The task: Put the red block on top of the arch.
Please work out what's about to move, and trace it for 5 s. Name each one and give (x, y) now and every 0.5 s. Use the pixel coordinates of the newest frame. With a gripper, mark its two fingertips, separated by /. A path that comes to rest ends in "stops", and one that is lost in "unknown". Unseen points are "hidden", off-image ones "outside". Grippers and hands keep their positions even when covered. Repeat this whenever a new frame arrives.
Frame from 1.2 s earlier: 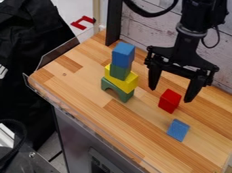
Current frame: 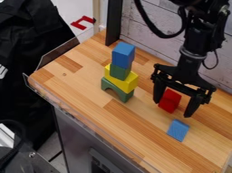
red cube: (170, 101) (169, 99) (168, 97) (167, 97) (166, 97) (169, 70) (148, 39) (121, 17) (118, 29) (121, 38) (122, 40)
black robot gripper: (156, 103)/(187, 116) (153, 99)/(182, 111) (151, 97)/(179, 108) (153, 100)/(177, 109) (153, 101)/(175, 109) (155, 77)/(179, 84) (134, 49)/(160, 53) (107, 29)/(133, 32) (105, 40)/(130, 43) (107, 48)/(133, 52) (109, 50)/(134, 55)

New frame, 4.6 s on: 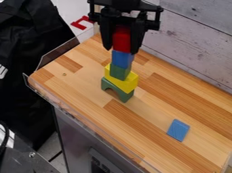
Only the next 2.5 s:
black robot gripper: (108, 49)/(134, 54) (109, 50)/(134, 55) (110, 51)/(134, 56) (108, 50)/(136, 55) (111, 38)/(143, 43) (113, 29)/(148, 33)

